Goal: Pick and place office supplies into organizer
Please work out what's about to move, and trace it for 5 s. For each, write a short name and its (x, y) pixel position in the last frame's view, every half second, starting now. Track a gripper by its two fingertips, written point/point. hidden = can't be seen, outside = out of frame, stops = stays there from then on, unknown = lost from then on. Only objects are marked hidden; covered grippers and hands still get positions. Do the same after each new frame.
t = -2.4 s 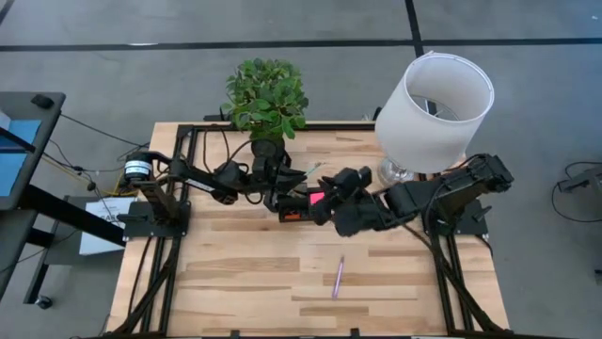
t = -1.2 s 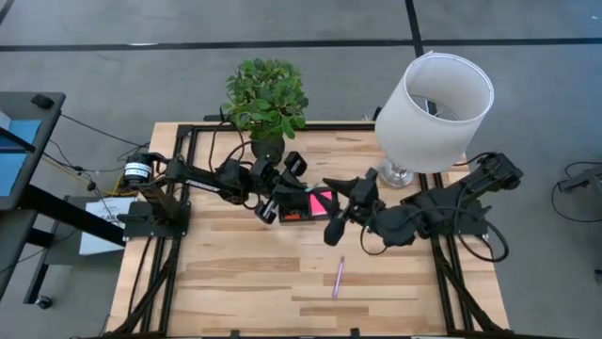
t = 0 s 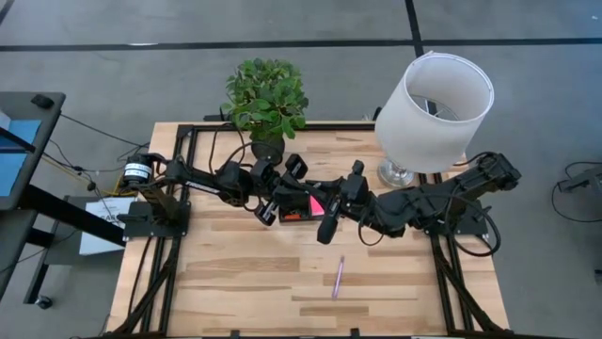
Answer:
robot's left gripper: (308, 193)/(308, 193) (311, 179)/(309, 184) (287, 134)/(285, 139) (237, 155)/(234, 162) (230, 164)/(226, 171) (231, 164)/(227, 171) (231, 164)/(227, 171) (266, 187)/(261, 192) (279, 239)/(276, 244) stops
robot's right gripper: (304, 186)/(305, 183) (309, 178)/(310, 177) (321, 175)/(322, 174) (305, 165)/(306, 164) (301, 169)/(303, 168) (297, 170)/(302, 166) (295, 171)/(304, 163) (309, 250)/(312, 243) (327, 281)/(330, 275) (329, 282)/(328, 270) (333, 273)/(331, 264)

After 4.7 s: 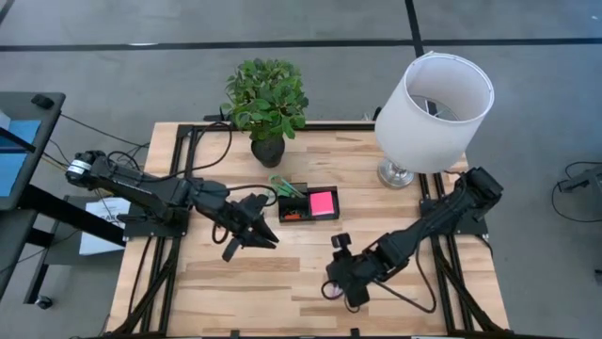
purple pen: (339, 277) (339, 277) (339, 278) (340, 278) (341, 279) (343, 279) (342, 280) (340, 281) (336, 282) (333, 283) (319, 270)
robot's left gripper: (279, 242)/(277, 246) (278, 233)/(277, 237) (277, 232)/(277, 236) (279, 225)/(279, 228) (279, 223)/(280, 226) (279, 222)/(280, 225) (280, 213)/(281, 216) (279, 211)/(280, 214) (278, 211)/(280, 214) (279, 204)/(281, 208) (289, 224)/(291, 227)
robot's right gripper: (332, 277)/(329, 267) (330, 271)/(329, 262) (343, 273)/(339, 267) (343, 271)/(338, 268) (343, 273)/(338, 269) (343, 273)/(337, 269) (348, 270)/(342, 266) (345, 274)/(340, 271) (341, 279)/(338, 277) (337, 280)/(336, 279) (320, 272)/(319, 271)

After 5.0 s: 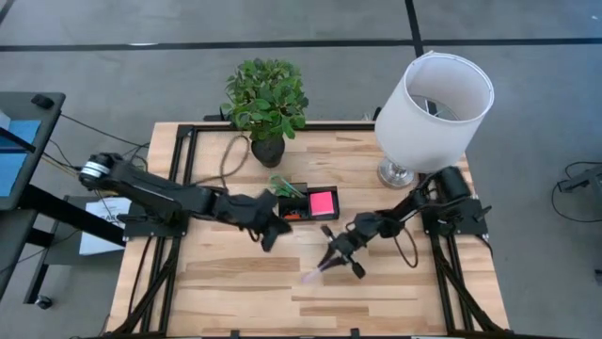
purple pen: (319, 270) (320, 213) hidden hidden hidden hidden hidden (296, 191) stops
robot's left gripper: (289, 224)/(291, 227) (295, 210)/(295, 214) (274, 199)/(273, 204) (257, 195)/(256, 200) (252, 198)/(251, 203) (251, 199)/(250, 204) (251, 199)/(250, 204) (224, 191)/(222, 195) (178, 180)/(176, 184) (195, 173)/(194, 176) (200, 179)/(200, 183)
robot's right gripper: (320, 272)/(319, 271) (322, 217)/(322, 215) (318, 196)/(318, 194) (307, 194)/(308, 192) (309, 192)/(310, 191) (304, 195)/(305, 191) (293, 195)/(295, 186) (298, 196)/(301, 188) (336, 197)/(340, 186) (373, 209)/(373, 197) (403, 225)/(400, 214)

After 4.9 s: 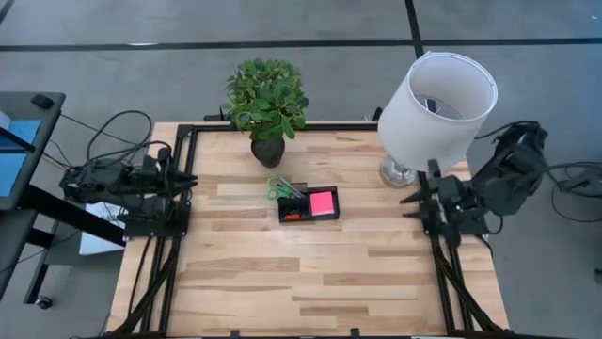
robot's right gripper: (402, 214)/(400, 203) (393, 239)/(389, 230) (389, 226)/(385, 217) (385, 210)/(383, 201) (376, 208)/(375, 199) stops

